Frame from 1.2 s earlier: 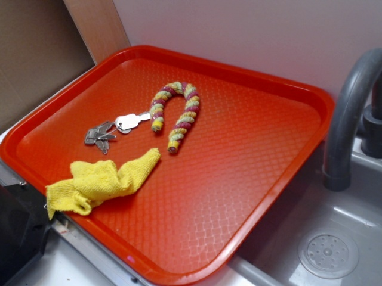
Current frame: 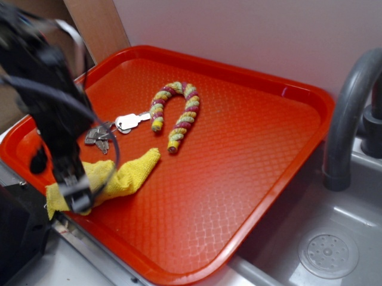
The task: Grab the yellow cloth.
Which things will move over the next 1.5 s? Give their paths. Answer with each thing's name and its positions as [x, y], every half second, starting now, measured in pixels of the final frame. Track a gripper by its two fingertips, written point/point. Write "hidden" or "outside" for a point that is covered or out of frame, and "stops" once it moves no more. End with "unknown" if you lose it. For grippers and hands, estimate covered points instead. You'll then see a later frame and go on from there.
yellow cloth: [101, 182] [102, 181] [104, 179] [106, 171]
black gripper: [82, 207]/[49, 137] [86, 215]/[56, 145] [101, 212]/[70, 148] [104, 192]/[79, 147]

